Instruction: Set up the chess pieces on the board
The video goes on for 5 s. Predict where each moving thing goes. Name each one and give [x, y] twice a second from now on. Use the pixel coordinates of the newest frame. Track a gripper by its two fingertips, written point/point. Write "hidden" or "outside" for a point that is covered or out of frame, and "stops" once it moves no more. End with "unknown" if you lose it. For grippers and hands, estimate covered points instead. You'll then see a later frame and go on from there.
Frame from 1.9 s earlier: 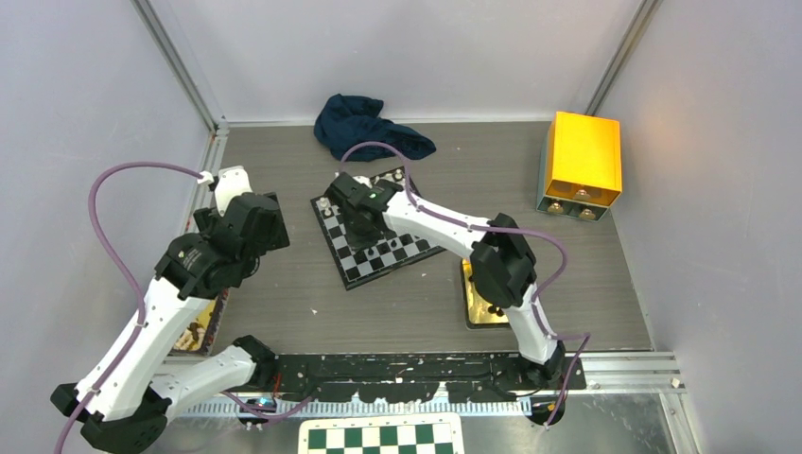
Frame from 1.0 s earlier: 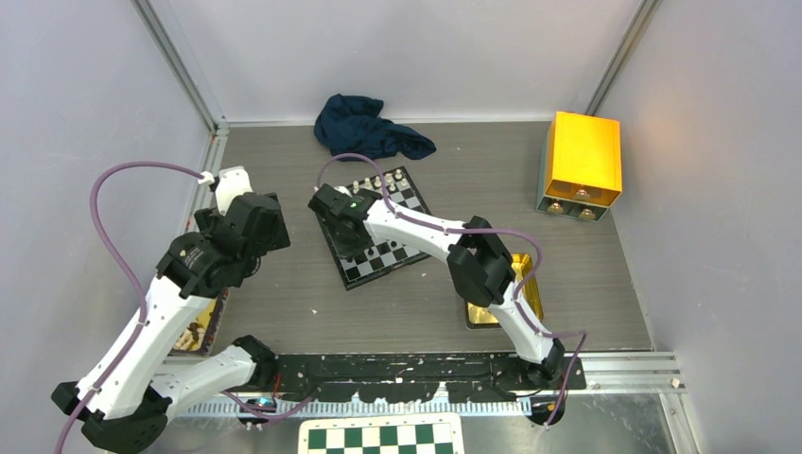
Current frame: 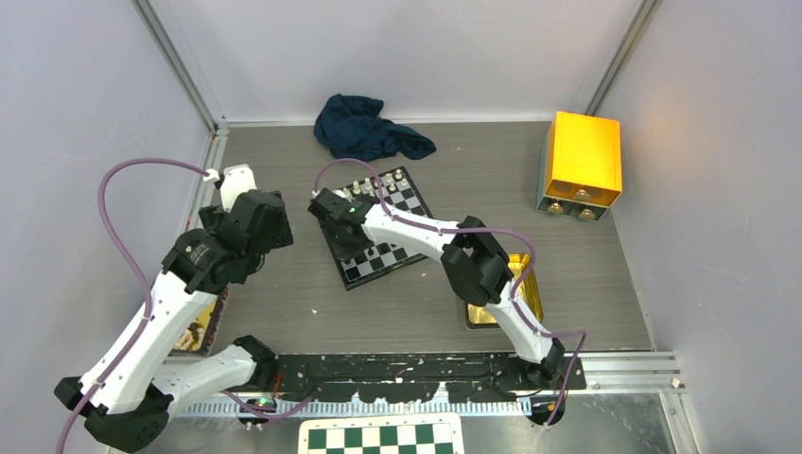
left gripper: [242, 247]/[274, 242] [242, 247]/[274, 242] [244, 246]/[277, 241] [247, 242]/[280, 237] [260, 234]/[293, 229] [300, 230]/[331, 230] [344, 233]/[373, 244] [356, 236]/[384, 247] stops
right gripper: [346, 257]/[352, 255] [346, 260]/[352, 257] [346, 261]/[352, 258] [344, 257]/[355, 253] [357, 249]/[369, 246] [408, 250]/[419, 249] [469, 259]/[480, 262] [500, 275]/[508, 281] [493, 275]/[503, 281] [481, 276]/[491, 281] [474, 273]/[485, 278]

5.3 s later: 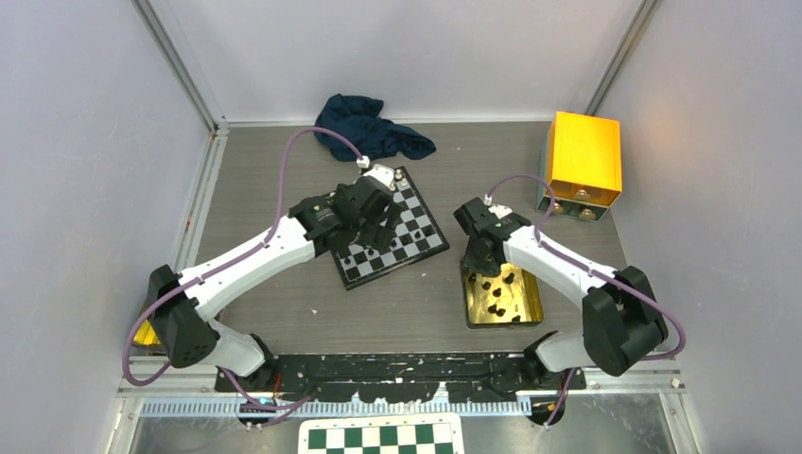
left gripper: [357, 236]/[385, 247] [358, 236]/[385, 247] [359, 236]/[385, 247] [360, 236]/[386, 247] [344, 238]/[371, 247] [302, 243]/[332, 246] [260, 248]/[292, 246] [241, 251]/[275, 246] stops
right gripper: [470, 271]/[481, 276] [468, 272]/[480, 277] [468, 274]/[478, 277] [471, 273]/[478, 275] [459, 268]/[465, 270] [418, 265]/[425, 265] [378, 262]/[384, 261] [357, 262]/[363, 260] [352, 265]/[358, 262] stops

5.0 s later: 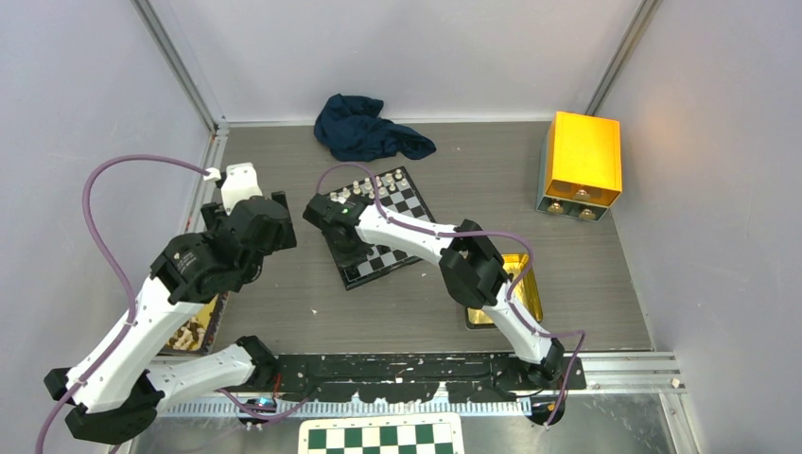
left gripper: [246, 251]/[279, 246] [248, 251]/[282, 246] [248, 251]/[282, 246] [249, 251]/[283, 246] [251, 250]/[285, 244] [252, 246]/[286, 241] [258, 234]/[293, 230] [304, 217]/[338, 217] [316, 214]/[349, 214] stops
right gripper: [347, 267]/[353, 265] [347, 267]/[353, 265] [348, 269]/[354, 267] [349, 273]/[356, 270] [349, 273]/[357, 270] [349, 271]/[360, 267] [372, 261]/[383, 258] [450, 258]/[462, 260] [475, 276]/[486, 279] stops

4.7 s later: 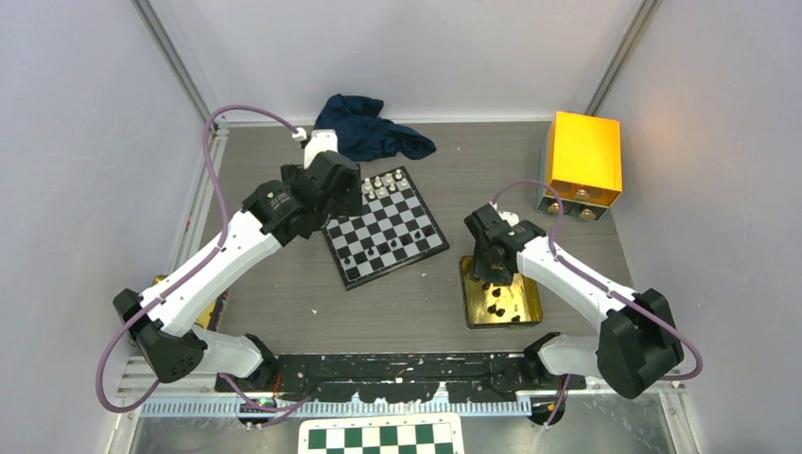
left gripper: [317, 213]/[351, 214] [321, 213]/[354, 214] [325, 212]/[358, 215] [327, 212]/[359, 216] [326, 212]/[359, 215] [316, 212]/[349, 214] [275, 222]/[309, 218] [263, 229]/[297, 225] [253, 236]/[287, 231] stops
right gripper: [480, 280]/[491, 282] [480, 280]/[491, 282] [481, 281]/[491, 283] [482, 282]/[490, 283] [483, 279]/[491, 281] [479, 265]/[486, 266] [436, 246]/[442, 245] [400, 251]/[406, 249] [368, 255]/[374, 253] [363, 262]/[369, 259] [358, 262]/[364, 259]

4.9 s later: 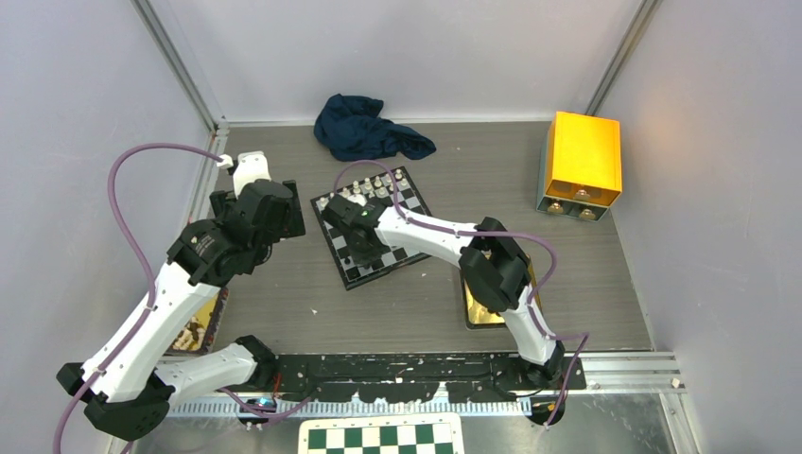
left gripper: [256, 237]/[289, 232] [256, 237]/[289, 232] [256, 237]/[289, 232] [256, 238]/[289, 233] [256, 239]/[289, 234] [256, 239]/[290, 234] [262, 236]/[296, 232] [295, 223]/[328, 221] [308, 220]/[340, 221] stops
right gripper: [358, 262]/[365, 260] [357, 261]/[363, 258] [357, 261]/[363, 258] [357, 261]/[363, 258] [357, 261]/[363, 258] [355, 262]/[366, 258] [369, 260]/[381, 256] [449, 260]/[460, 261] [469, 263]/[480, 267] [463, 258]/[474, 261] [462, 255]/[473, 258]

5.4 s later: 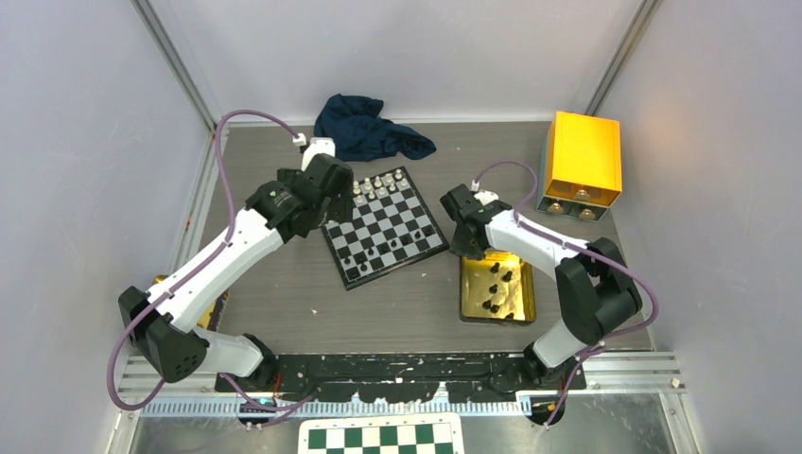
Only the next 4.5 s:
gold tin tray: [496, 286] [498, 280] [501, 264] [495, 241] stops
left gripper: [312, 218]/[345, 221] [313, 218]/[346, 221] [313, 217]/[346, 220] [313, 217]/[346, 219] [314, 216]/[347, 218] [315, 214]/[347, 216] [316, 212]/[348, 215] [324, 209]/[355, 212] stops
right gripper: [462, 253]/[472, 257] [463, 248]/[472, 251] [463, 236]/[472, 238] [457, 218]/[466, 217] [457, 218]/[466, 217] [461, 217]/[470, 216] [465, 208]/[476, 207] [480, 231]/[492, 233] [491, 254]/[502, 258] [493, 258]/[504, 262]

